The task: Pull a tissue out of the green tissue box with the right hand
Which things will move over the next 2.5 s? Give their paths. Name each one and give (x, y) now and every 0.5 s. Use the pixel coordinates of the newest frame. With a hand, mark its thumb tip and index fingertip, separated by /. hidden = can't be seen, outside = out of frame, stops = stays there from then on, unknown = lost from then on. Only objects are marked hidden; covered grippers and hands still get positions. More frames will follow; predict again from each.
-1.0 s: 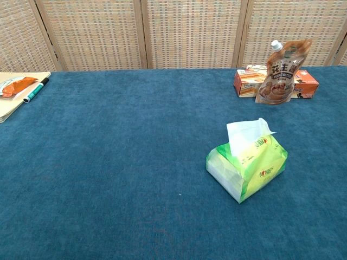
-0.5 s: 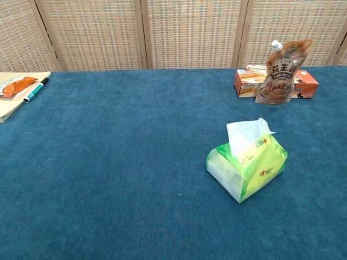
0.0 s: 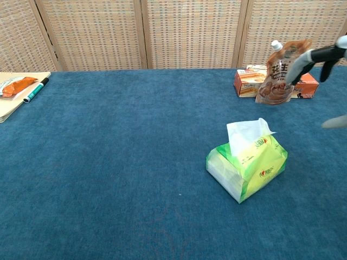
white tissue: (247, 135) (247, 135) (247, 128) (244, 87) (214, 38) (196, 66)
green tissue pack: (247, 167) (247, 167) (246, 165) (239, 157) (229, 151) (229, 151)
five-fingered robot hand: (323, 126)/(287, 83) (250, 136)/(232, 113) (242, 120)/(239, 115) (237, 76)/(235, 73) outside (207, 37)/(208, 34)

